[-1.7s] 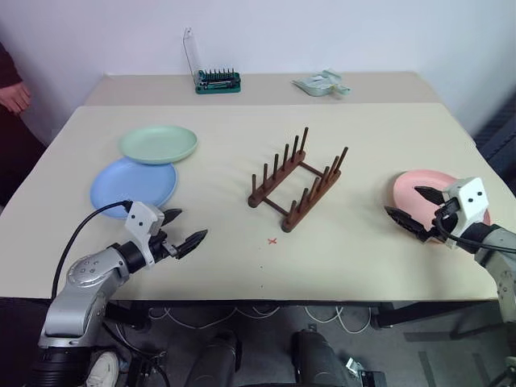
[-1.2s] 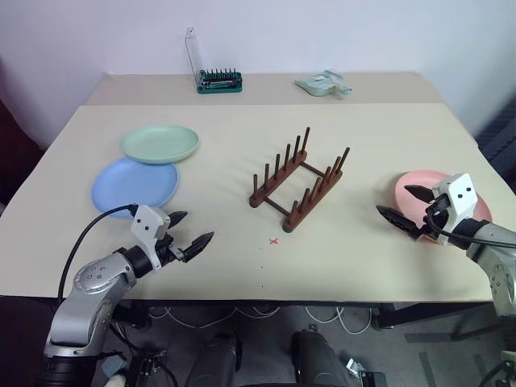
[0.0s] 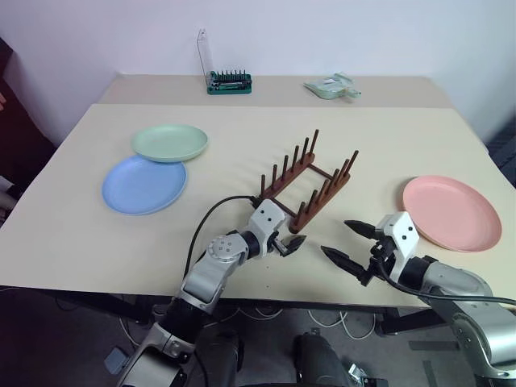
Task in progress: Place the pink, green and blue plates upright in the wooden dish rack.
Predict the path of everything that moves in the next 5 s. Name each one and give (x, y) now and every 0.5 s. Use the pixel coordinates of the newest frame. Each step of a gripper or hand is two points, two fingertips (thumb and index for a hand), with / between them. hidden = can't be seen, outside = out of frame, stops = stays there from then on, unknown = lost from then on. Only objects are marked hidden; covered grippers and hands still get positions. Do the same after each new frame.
wooden dish rack: (308, 186) (308, 187) (311, 191) (314, 197) (315, 192) (315, 184) (316, 180) (318, 180) (318, 179) (315, 178) (313, 178)
pink plate: (452, 213) (450, 212) (448, 211) (446, 209) (444, 209) (444, 210) (450, 211) (462, 212) (461, 187) (409, 88) (373, 102)
green plate: (170, 143) (168, 143) (165, 143) (163, 144) (164, 144) (165, 145) (165, 145) (166, 144) (166, 143) (161, 143) (159, 143)
blue plate: (145, 184) (142, 185) (139, 186) (137, 187) (139, 187) (140, 187) (140, 186) (141, 185) (141, 185) (136, 187) (134, 188)
left gripper: (283, 214)/(306, 235) (279, 217)/(294, 232) (276, 216)/(286, 232) (269, 219)/(276, 239) (270, 226)/(273, 231) (273, 212)/(275, 216) (273, 214)/(274, 219) (278, 227)/(279, 231) (281, 235)/(282, 239) (277, 227)/(278, 232) (274, 219)/(276, 223)
right gripper: (343, 222)/(320, 246) (344, 222)/(320, 245) (345, 223)/(320, 245) (349, 227)/(329, 243) (349, 225)/(344, 230) (348, 213)/(344, 217) (372, 214)/(367, 220) (410, 223)/(403, 229) (436, 206)/(425, 213) (407, 112)/(391, 117) (378, 110)/(372, 111)

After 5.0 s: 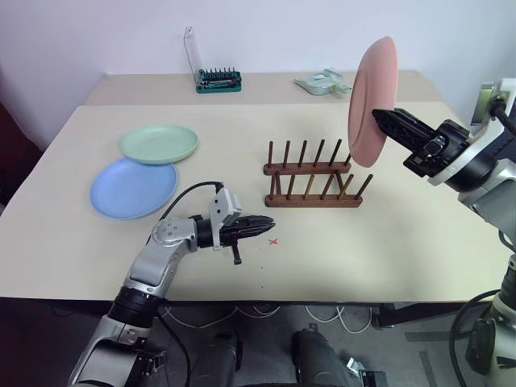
pink plate: (373, 102) (372, 123) (371, 143) (370, 154) stops
green plate: (159, 143) (159, 143) (160, 143) (161, 143) (162, 141) (163, 139) (175, 141) (194, 145) (198, 145) stops
left gripper: (274, 219)/(276, 223) (272, 220)/(274, 225) (269, 216)/(271, 221) (214, 180)/(228, 181) (135, 139)/(162, 134) (128, 146)/(147, 144) (129, 150)/(138, 153) (136, 149)/(145, 150) (136, 142)/(156, 143) (147, 143)/(169, 146) (166, 149)/(185, 156)
right gripper: (378, 110)/(372, 111) (380, 123)/(373, 125) (404, 119)/(393, 121) (399, 110)/(381, 126) (321, 136)/(304, 174) (300, 157)/(285, 192) (307, 159)/(290, 192) (307, 159)/(290, 191) (306, 158)/(290, 190) (308, 159)/(290, 191) (310, 162)/(293, 193)

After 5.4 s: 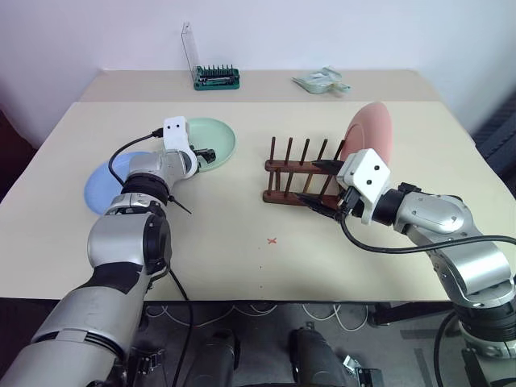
green plate: (199, 144) (200, 150) (201, 159) (200, 165) (205, 165) (215, 152) (219, 122) (261, 90) (270, 94) (269, 93) (293, 53)
blue plate: (127, 184) (122, 186) (117, 187) stops
left gripper: (185, 150)/(200, 164) (180, 153)/(196, 168) (171, 150)/(191, 160) (166, 148)/(188, 154) (171, 155)/(185, 162) (180, 147)/(185, 153) (179, 121)/(183, 123) (212, 77)/(215, 78) (218, 79)/(222, 81) (177, 71)/(202, 54) (169, 137)/(202, 150)
right gripper: (311, 163)/(294, 193) (312, 164)/(294, 193) (311, 164)/(293, 193) (310, 163)/(293, 193) (310, 163)/(293, 193) (311, 158)/(294, 189) (314, 146)/(296, 180) (271, 121)/(264, 158) (270, 139)/(268, 157) (272, 138)/(276, 148) (303, 95)/(283, 98)

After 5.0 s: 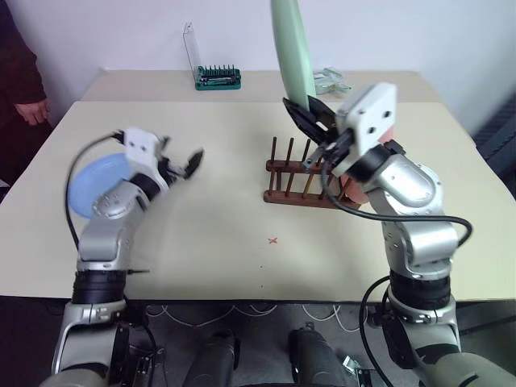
green plate: (293, 53) (328, 106) (328, 123) (326, 140) (326, 151) (328, 151) (331, 151) (331, 152) (330, 151) (328, 151) (326, 151)
blue plate: (113, 186) (111, 189) (112, 189) (112, 189) (112, 188) (113, 188) (113, 187) (119, 186) (169, 100) (224, 58) (243, 72)
left gripper: (169, 137)/(202, 150) (245, 180)/(267, 208) (247, 182)/(269, 210) (247, 181)/(270, 209) (233, 182)/(256, 207) (162, 188)/(184, 202) (91, 195)/(111, 198) (84, 195)/(94, 200) (115, 86)/(120, 90) (161, 30)/(166, 32) (135, 38)/(154, 32)
right gripper: (303, 95)/(283, 98) (327, 129)/(315, 129) (332, 135)/(314, 137) (337, 141)/(313, 145) (338, 142)/(311, 148) (316, 130)/(292, 147) (294, 118)/(273, 146) (287, 119)/(268, 151) (277, 133)/(262, 166) (261, 127)/(253, 161) (253, 124)/(249, 151)

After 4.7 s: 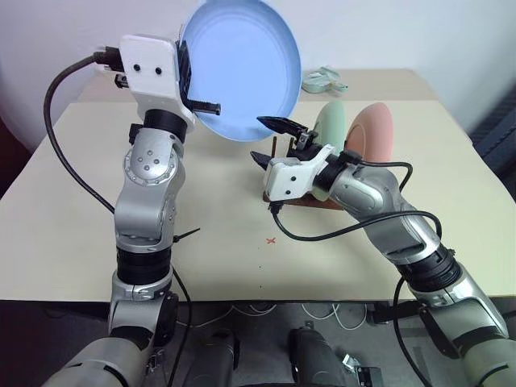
green plate: (327, 151) (326, 151) (326, 151) (325, 151) (325, 150) (328, 150) (337, 151) (344, 154) (345, 154) (346, 154) (341, 153)
blue plate: (240, 69) (244, 73) (248, 77) (260, 92) (276, 112) (282, 129) (282, 144) (284, 147) stops
left gripper: (181, 40)/(185, 41) (104, 36)/(134, 27) (28, 32)/(82, 12) (102, 118)/(148, 113) (177, 160)/(212, 170) (215, 181)/(241, 202) (227, 193)/(250, 217) (226, 199)/(249, 224) (247, 214)/(266, 245) (260, 215)/(277, 248) (260, 213)/(278, 245)
right gripper: (256, 118)/(250, 152) (250, 128)/(248, 150) (244, 139)/(246, 148) (259, 125)/(248, 129) (279, 123)/(264, 124) (287, 129)/(272, 130) (293, 133)/(270, 132) (310, 117)/(278, 130) (348, 162)/(335, 171) (363, 183)/(361, 188) (355, 176)/(352, 181)
human hand: outside outside outside outside outside outside outside outside (19, 123)/(16, 132) (49, 118)/(42, 129) (74, 106)/(65, 119)

